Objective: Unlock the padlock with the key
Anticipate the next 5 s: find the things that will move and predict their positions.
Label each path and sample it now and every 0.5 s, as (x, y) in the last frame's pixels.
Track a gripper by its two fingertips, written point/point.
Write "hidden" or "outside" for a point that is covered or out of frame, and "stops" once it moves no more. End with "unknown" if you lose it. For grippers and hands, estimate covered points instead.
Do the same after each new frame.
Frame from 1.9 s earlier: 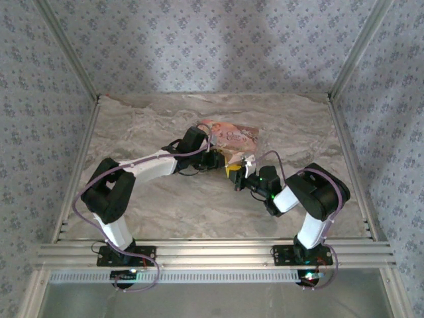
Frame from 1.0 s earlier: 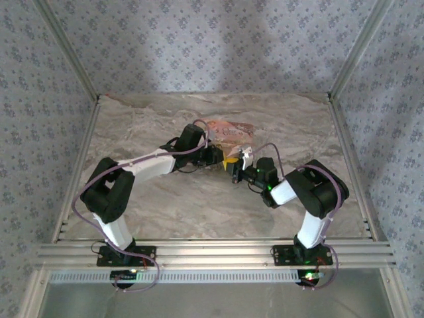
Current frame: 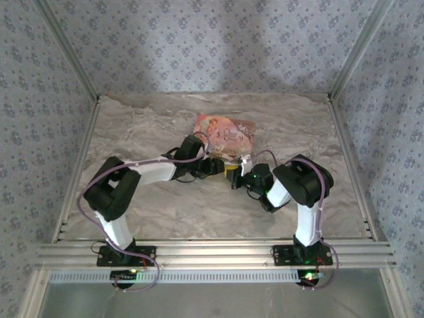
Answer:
robot's left gripper: (216, 172)/(224, 169) (210, 167)/(217, 161) (213, 168)/(218, 162) (216, 165)/(220, 161) (218, 165)/(223, 159) (219, 162)/(221, 161) (220, 161)/(220, 161) stops
robot's right gripper: (225, 168)/(225, 168) (223, 170)/(223, 170) (221, 170)/(222, 170) (221, 169)/(221, 169) (221, 167)/(221, 167) (222, 165)/(222, 165) (223, 164)/(227, 166) (232, 162)/(243, 159) (226, 172)/(239, 158) (225, 183)/(233, 166) (220, 179)/(227, 165)

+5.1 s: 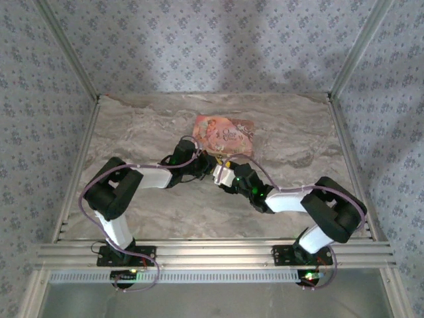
small blue padlock: (220, 162) hidden hidden hidden hidden (220, 160) (219, 159) (225, 156) (227, 157) stops
robot's left gripper: (220, 164)/(220, 164) (220, 164)/(220, 164) (220, 164)/(220, 164) (220, 163)/(220, 163) (220, 163)/(220, 163) (219, 162)/(220, 162) (219, 162)/(220, 161) (220, 169)/(224, 164) (205, 165)/(213, 156) (185, 158)/(195, 148) (191, 145)/(202, 137)
robot's right gripper: (221, 177)/(227, 165) (222, 172)/(226, 167) (221, 168)/(223, 165) (222, 166)/(223, 166) (222, 166)/(223, 165) (223, 165)/(223, 164) (223, 164)/(223, 163) (228, 161)/(229, 161) (230, 161)/(230, 161) (229, 165)/(230, 165) (229, 166)/(229, 166)

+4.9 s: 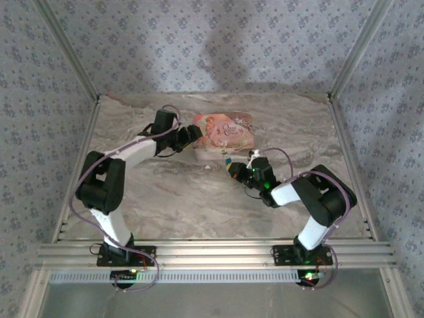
pink storybook-print box: (224, 135) (224, 135) (221, 137) (219, 139) (216, 141) stops
small blue padlock: (228, 160) (228, 160) (225, 161) (221, 163) (222, 165) (223, 164) (223, 165) stops
robot's left gripper: (190, 143)/(201, 135) (192, 146)/(201, 140) (192, 147)/(199, 142) (191, 154)/(199, 148) (191, 159)/(199, 154) stops
robot's right gripper: (229, 166)/(229, 166) (229, 167)/(229, 167) (232, 169)/(238, 171) (231, 155)/(240, 155) (230, 160)/(239, 158) (223, 165)/(231, 162) (220, 165)/(227, 162) (219, 165)/(224, 162) (221, 165)/(224, 164) stops

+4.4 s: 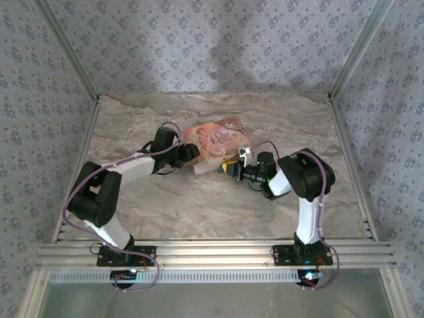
small blue padlock: (221, 169) (222, 168) (223, 167) (225, 166) (226, 166) (227, 165) (228, 163) (228, 161) (232, 158) (243, 155) (250, 170)
small metal key: (219, 173) (220, 172) (221, 172) (222, 171) (223, 170) (224, 170) (225, 169) (225, 166) (230, 162) (241, 160) (248, 174)
robot's left gripper: (191, 159)/(199, 154) (191, 159)/(199, 154) (191, 159)/(199, 154) (193, 162)/(201, 156) (194, 163)/(202, 157) (194, 163)/(202, 157) (194, 163)/(202, 157) (194, 163)/(202, 157) (194, 163)/(202, 158) (186, 164)/(197, 157) (162, 148)/(179, 141)
robot's right gripper: (223, 165)/(224, 165) (224, 165)/(224, 165) (227, 164)/(227, 164) (229, 162)/(229, 162) (230, 161)/(230, 161) (231, 159)/(231, 159) (231, 158)/(232, 158) (232, 156)/(232, 156) (234, 154)/(235, 154) (248, 149)/(248, 149) (252, 160)/(252, 160)

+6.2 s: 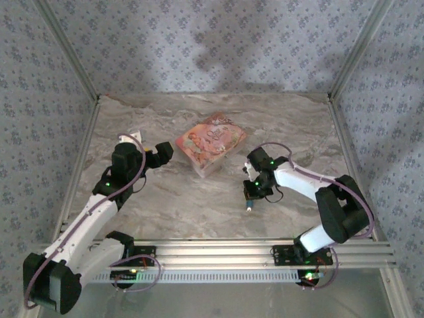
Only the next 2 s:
robot's left gripper: (149, 150)/(168, 144) (149, 150)/(168, 144) (127, 139)/(151, 136) (113, 154)/(138, 149) (114, 158)/(138, 154)
robot's right gripper: (247, 198)/(248, 198) (246, 188)/(252, 187) (269, 154)/(290, 154) (283, 157)/(306, 159) (279, 153)/(302, 153)

